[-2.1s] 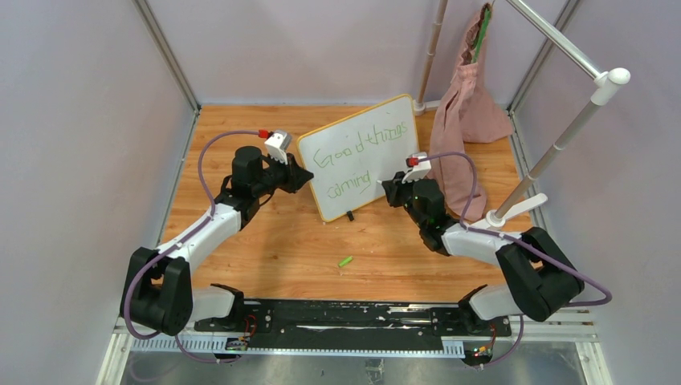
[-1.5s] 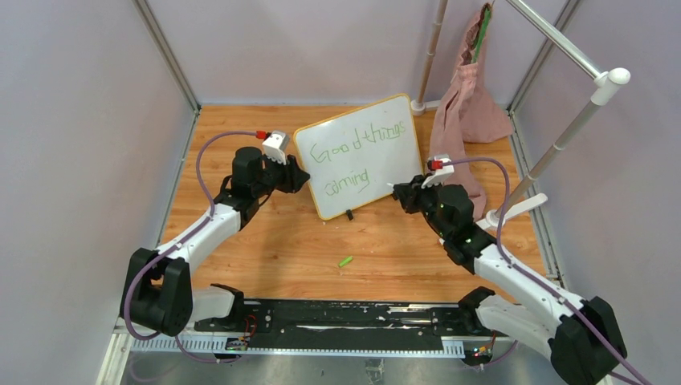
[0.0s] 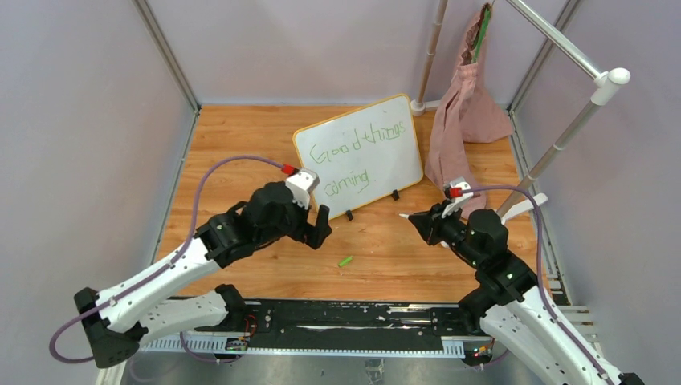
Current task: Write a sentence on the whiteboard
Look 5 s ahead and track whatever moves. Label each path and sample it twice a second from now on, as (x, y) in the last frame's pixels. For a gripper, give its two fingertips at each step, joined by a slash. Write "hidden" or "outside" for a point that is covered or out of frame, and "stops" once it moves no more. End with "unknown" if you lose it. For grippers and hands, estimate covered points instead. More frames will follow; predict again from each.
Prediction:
green marker cap: (346, 261) (346, 261) hidden (346, 261) (346, 261) (346, 261) (345, 256) (343, 226) (333, 194) (302, 173) (272, 153)
white marker: (420, 220) (427, 226) (429, 228) (429, 228) (429, 228) (429, 228) (429, 227) (427, 221) (417, 210) (374, 201) (331, 193)
robot's left gripper: (302, 212)/(330, 228) (324, 247)/(338, 261) (339, 254)/(348, 265) (344, 253)/(353, 264) (345, 255)/(352, 263) (346, 257)/(350, 261) (347, 257)/(349, 258) (352, 230)/(354, 231) (332, 180)/(334, 181) (289, 154)/(290, 155) (268, 146)/(268, 146)
robot's right gripper: (411, 215)/(413, 214) (418, 221)/(420, 220) (420, 224)/(422, 223) (420, 224)/(422, 223) (420, 224)/(422, 223) (420, 224)/(422, 223) (420, 224)/(422, 223) (420, 223)/(422, 222) (411, 201)/(413, 200) (366, 188)/(367, 186) (321, 188)/(322, 185)

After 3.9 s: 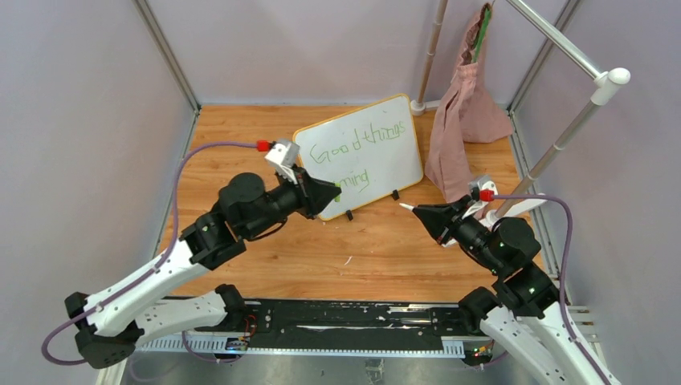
green marker cap: (337, 197) (307, 176) (277, 156) (264, 150) stops
white marker: (424, 212) (381, 203) (338, 194) (321, 184) (317, 174) (313, 175) stops
robot's left gripper: (337, 186)/(339, 187) (295, 158)/(296, 158) (272, 146)/(272, 146) (261, 145)/(260, 145) (259, 145)/(258, 145) (258, 145)/(258, 145) (259, 146)/(258, 146) stops
robot's right gripper: (415, 207)/(416, 206) (375, 188)/(376, 186) (327, 186)/(328, 184) (315, 172)/(316, 169) (309, 170)/(310, 167) (304, 172)/(305, 168) stops

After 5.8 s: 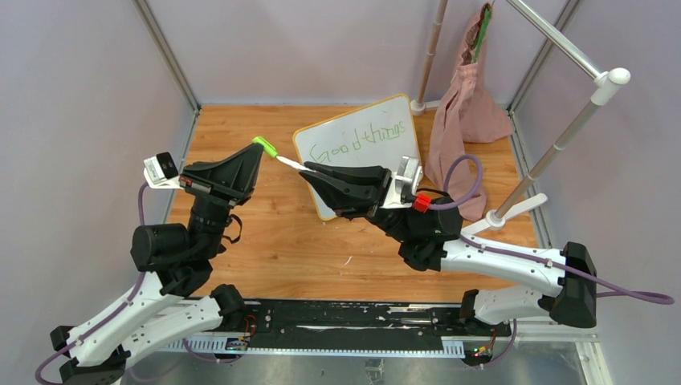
green marker cap: (265, 146) (270, 146) (275, 146) (278, 146) (276, 149) (271, 155) (269, 160) (270, 163) (272, 159) (268, 152) (271, 162)
robot's left gripper: (265, 143)/(264, 143) (271, 143)/(271, 144) (275, 145)/(274, 145) (280, 142)/(279, 142) (277, 144)/(276, 145) (287, 151)/(284, 153) (270, 149)/(265, 152) (271, 150)/(270, 151) (276, 146)/(275, 147) (274, 141)/(273, 142) (269, 139)/(267, 140)
robot's right gripper: (302, 168)/(303, 165) (301, 166)/(303, 162) (298, 162)/(300, 159) (299, 160)/(301, 156) (297, 163)/(299, 160) (291, 171)/(292, 167) (289, 174)/(291, 170) (288, 175)/(290, 172) (290, 173)/(291, 169) (286, 167)/(287, 163) (280, 163)/(282, 160)

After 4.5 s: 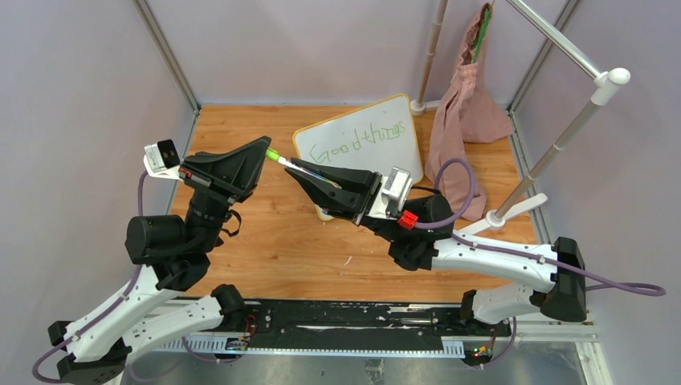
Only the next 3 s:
green marker cap: (268, 152) (272, 164) (291, 195) (335, 230) (357, 237) (359, 247) (358, 257)
white marker: (306, 173) (311, 182) (329, 207) (361, 237) (377, 242) (377, 253) (376, 267)
robot's left gripper: (274, 141)/(273, 142) (269, 139)/(267, 140) (264, 162)/(261, 170) (249, 177)/(274, 177) (251, 198)/(283, 199) (256, 207)/(289, 207) (257, 208)/(290, 208)
robot's right gripper: (285, 167)/(287, 163) (280, 164)/(282, 160) (304, 203)/(305, 200) (350, 233)/(352, 231) (367, 235)/(369, 235) (368, 243)/(373, 243) (380, 248)/(397, 250)

